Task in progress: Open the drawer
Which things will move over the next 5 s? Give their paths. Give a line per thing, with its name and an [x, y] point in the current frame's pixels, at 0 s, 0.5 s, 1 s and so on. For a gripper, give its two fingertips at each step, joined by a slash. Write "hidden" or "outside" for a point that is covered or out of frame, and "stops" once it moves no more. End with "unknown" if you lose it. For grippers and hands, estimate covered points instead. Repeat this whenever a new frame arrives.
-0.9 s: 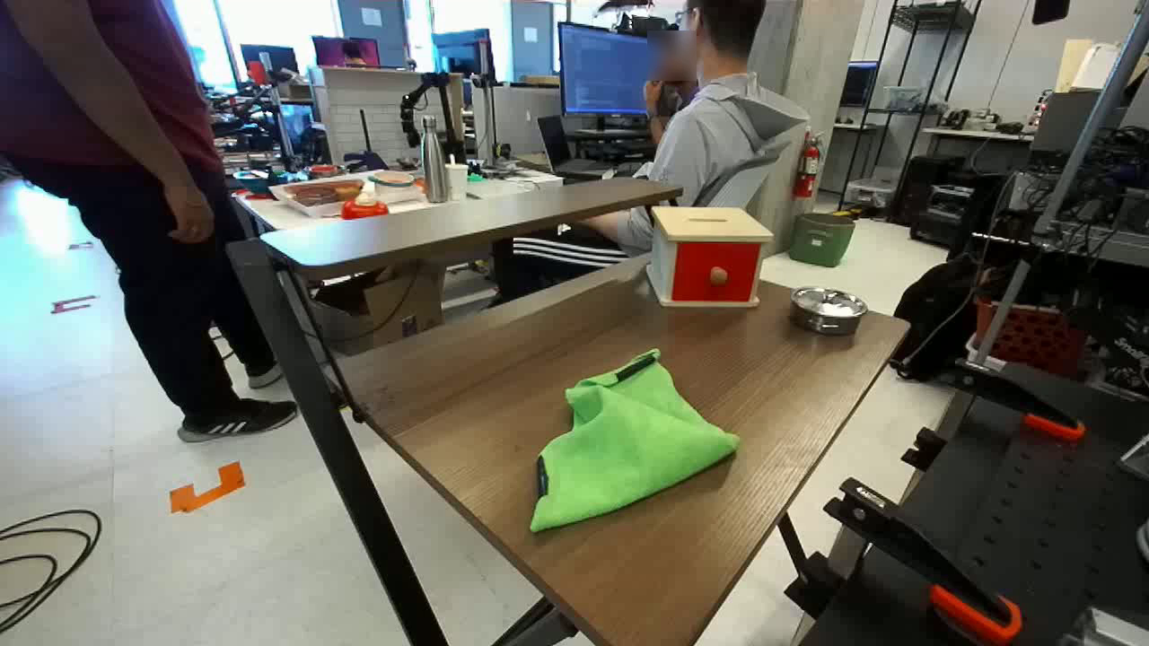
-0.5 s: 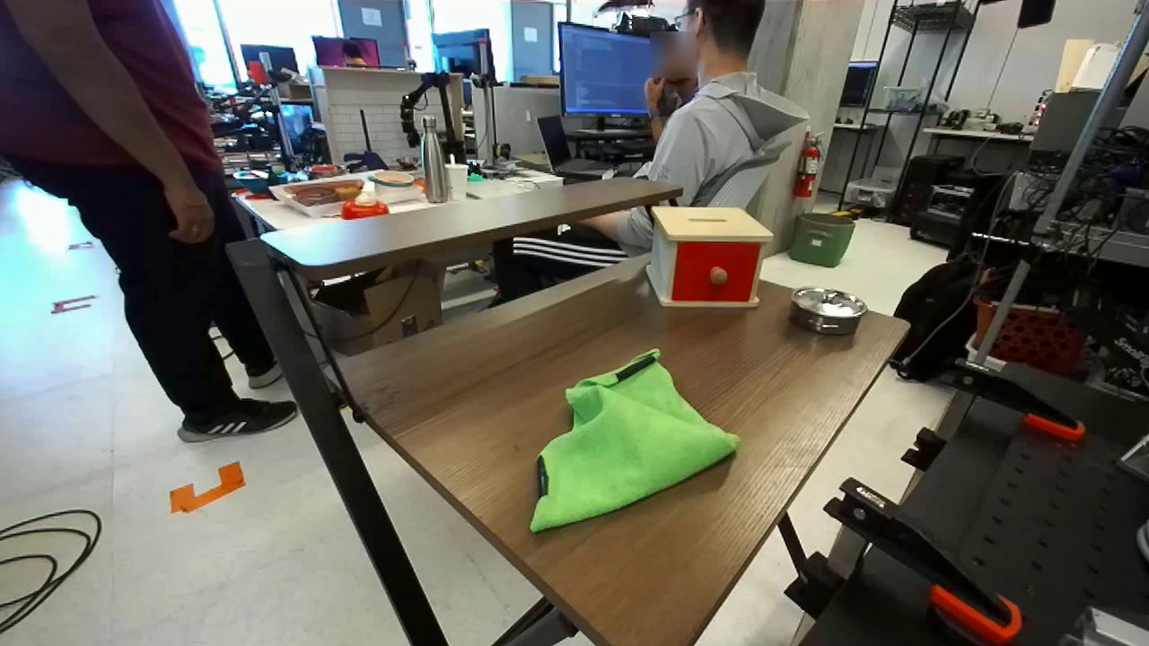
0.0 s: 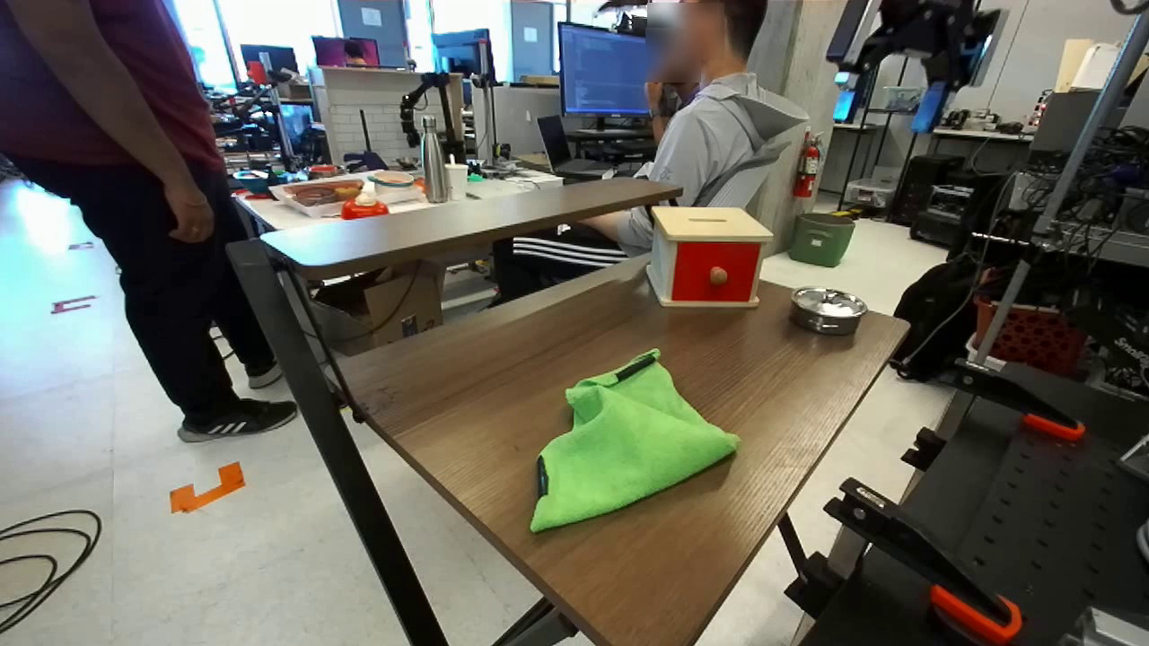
gripper: [919, 134]/[846, 125] [867, 225]/[788, 219] [838, 266]/[763, 266] [794, 260]/[724, 258] [765, 264]/[699, 259] [755, 271]/[692, 266] [747, 280]/[690, 276] [728, 286]/[706, 285] [728, 286]/[710, 286] [737, 293]/[718, 294] [743, 301]/[724, 302]

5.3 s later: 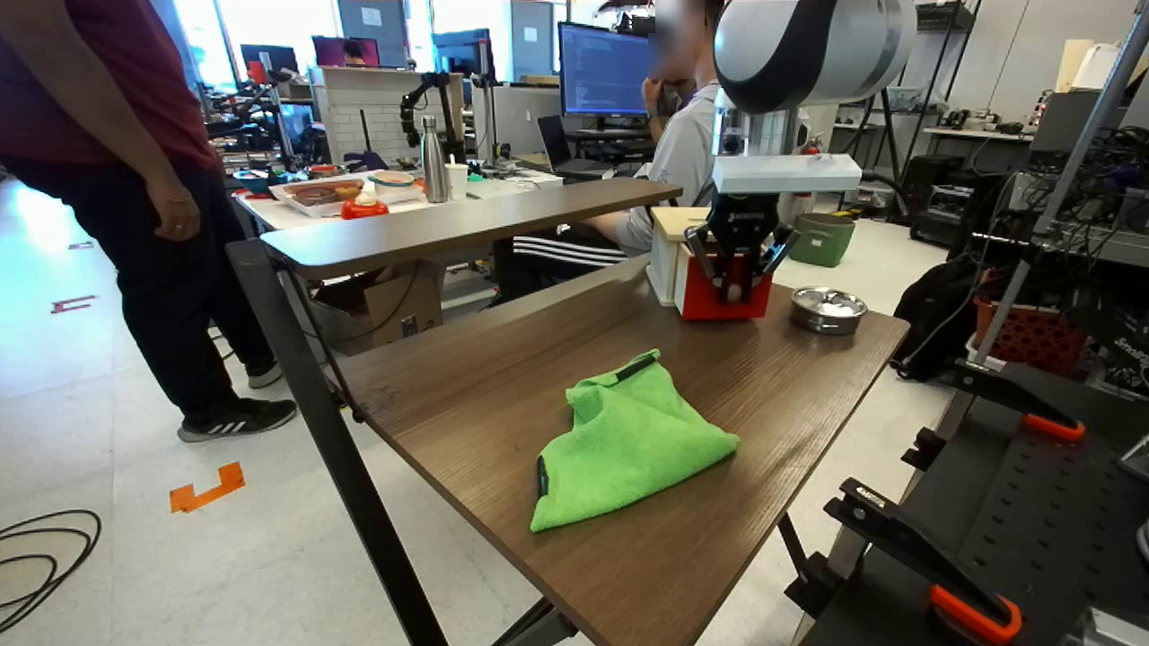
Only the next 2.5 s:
gripper: [743, 303]/[724, 304] [744, 307]/[725, 309] [756, 314]/[731, 317] [795, 337]/[732, 348] [799, 317]/[729, 329] [801, 251]/[731, 255]

